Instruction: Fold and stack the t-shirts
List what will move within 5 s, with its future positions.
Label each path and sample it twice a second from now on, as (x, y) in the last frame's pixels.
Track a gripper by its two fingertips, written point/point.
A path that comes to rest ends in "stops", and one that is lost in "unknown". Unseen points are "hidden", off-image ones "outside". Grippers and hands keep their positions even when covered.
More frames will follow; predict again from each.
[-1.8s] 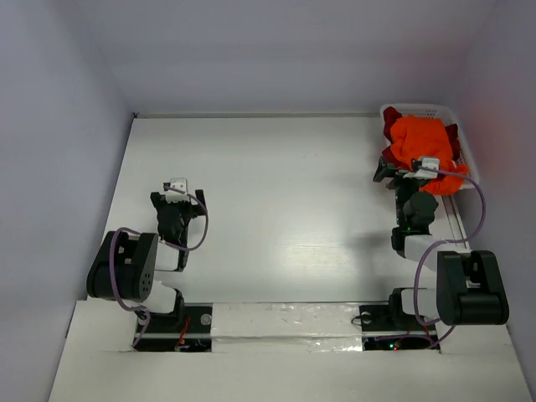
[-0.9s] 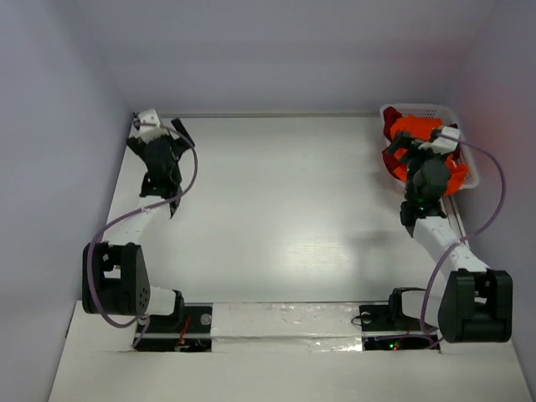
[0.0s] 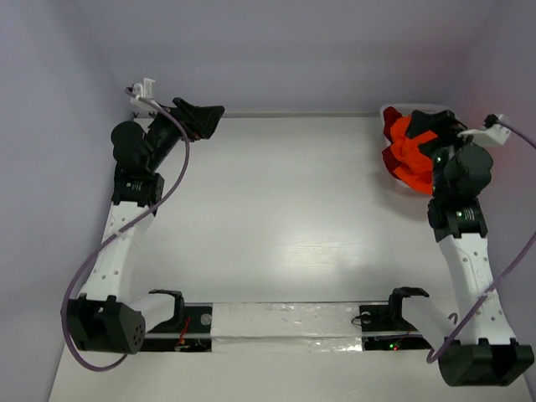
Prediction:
robot's left gripper: (198, 107)/(222, 106) (199, 113)/(221, 106) (183, 126)/(207, 112) (182, 113)/(207, 97) (179, 109)/(204, 93) (178, 109)/(204, 92) stops
robot's right gripper: (420, 110)/(443, 127) (424, 93)/(447, 113) (416, 120)/(437, 138) (416, 145)/(432, 163) (411, 157)/(426, 175) (411, 162)/(425, 180) (416, 163)/(430, 179) (418, 152)/(432, 168) (411, 163)/(423, 179) (416, 161)/(427, 175) (418, 161)/(428, 173)

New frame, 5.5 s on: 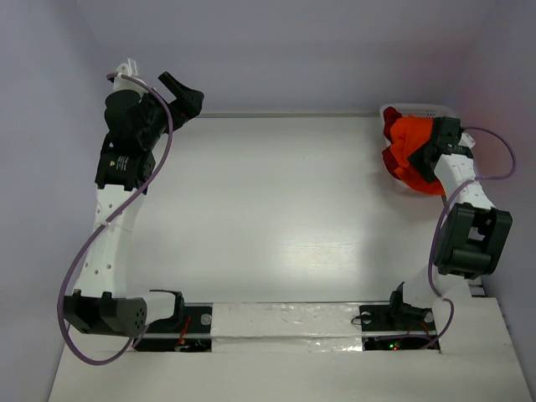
orange t-shirt: (424, 154) (424, 154) (424, 154) (370, 159) (313, 172) (255, 227) (275, 194) (283, 222) (291, 250) (294, 284) (281, 314)
robot's left gripper: (174, 109)/(201, 92) (174, 109)/(201, 92) (174, 109)/(201, 92) (181, 123)/(207, 107) (190, 146)/(214, 131) (190, 155)/(213, 141) (198, 177)/(221, 164) (198, 176)/(221, 164) (193, 161)/(216, 149) (194, 153)/(215, 146) (192, 157)/(213, 152)
robot's right gripper: (415, 165)/(425, 176) (423, 167)/(423, 167) (424, 163)/(424, 163) (378, 95)/(378, 95) (298, 100)/(298, 100) (261, 157)/(261, 157) (274, 130)/(274, 130) (247, 192)/(247, 192) (295, 180)/(295, 180) (294, 246)/(294, 246) (268, 274)/(268, 274)

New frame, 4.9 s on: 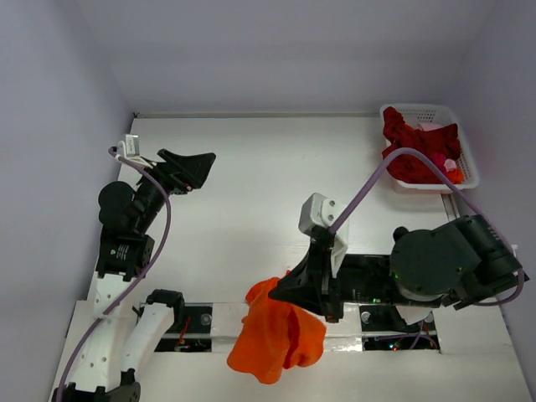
orange t-shirt: (276, 331) (298, 244) (283, 244) (278, 240) (281, 232) (286, 221) (285, 224) (291, 222) (297, 220) stops
robot's left gripper: (193, 157)/(214, 152) (184, 131)/(206, 125) (180, 112)/(206, 102) (175, 94)/(202, 84) (177, 96)/(204, 86) (181, 99)/(208, 88) stops
robot's right gripper: (267, 284)/(267, 284) (323, 167)/(323, 167) (263, 185)/(263, 185) (271, 182)/(271, 182) (272, 169)/(272, 169) (292, 144)/(292, 144) (295, 152)/(295, 152) (308, 138)/(314, 140) (310, 134)/(333, 140) (270, 166)/(283, 165) (266, 190)/(280, 188)

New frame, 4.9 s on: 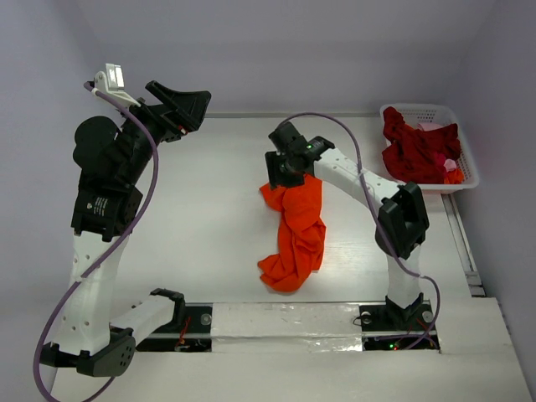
robot's left gripper: (182, 102)/(209, 91) (181, 102)/(208, 91) (181, 102)/(209, 91) (182, 103)/(209, 91) (182, 103)/(209, 91) (181, 103)/(208, 91) (181, 103)/(208, 91) (181, 103)/(208, 91) (182, 103)/(209, 92) (185, 110)/(212, 98) (189, 149)/(215, 137)
robot's right gripper: (271, 188)/(285, 187) (262, 196)/(276, 194) (263, 203)/(277, 201) (265, 198)/(279, 197) (266, 201)/(280, 200) (272, 210)/(283, 210) (270, 206)/(279, 206) (271, 208)/(279, 208) (276, 207)/(276, 207) (272, 197)/(272, 197) (285, 168)/(285, 168)

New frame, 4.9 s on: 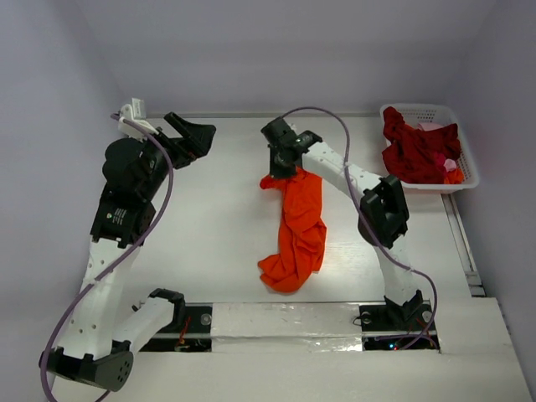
orange t-shirt: (298, 216) (303, 203) (306, 191) (310, 174) (311, 167) (318, 170) (318, 190) (305, 216) (291, 251) (284, 268) (284, 248)
robot's left gripper: (188, 137)/(214, 125) (194, 175)/(220, 162) (210, 204)/(232, 193) (228, 220)/(249, 212) (242, 231)/(262, 225) (245, 224)/(266, 218) (263, 214)/(280, 207) (243, 172)/(261, 170) (226, 188)/(243, 184) (224, 197)/(241, 192) (224, 190)/(242, 184)
robot's right gripper: (278, 177)/(278, 177) (298, 123)/(298, 123) (303, 108)/(303, 108) (313, 83)/(313, 83) (322, 74)/(322, 74) (346, 64)/(346, 64) (340, 71)/(340, 71) (277, 136)/(277, 136) (298, 206)/(298, 206) (266, 189)/(266, 189) (286, 129)/(286, 129)

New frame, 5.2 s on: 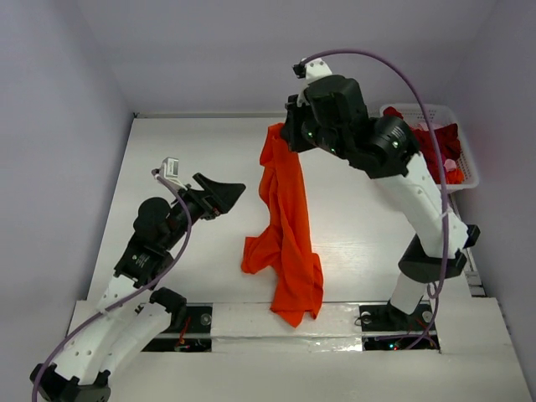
orange t-shirt: (287, 232) (296, 218) stops
robot's left gripper: (226, 190)/(244, 184) (231, 191)/(250, 184) (231, 230)/(253, 223) (250, 270)/(277, 269) (265, 252)/(296, 256) (268, 263)/(298, 272) (290, 269)/(318, 284) (300, 274)/(326, 292) (294, 275)/(320, 293) (289, 274)/(314, 291) (293, 271)/(317, 289)
robot's right gripper: (283, 128)/(283, 128) (315, 107)/(315, 107) (299, 115)/(299, 115) (288, 123)/(288, 123) (289, 125)/(289, 125) (289, 124)/(289, 124) (292, 122)/(292, 122) stops

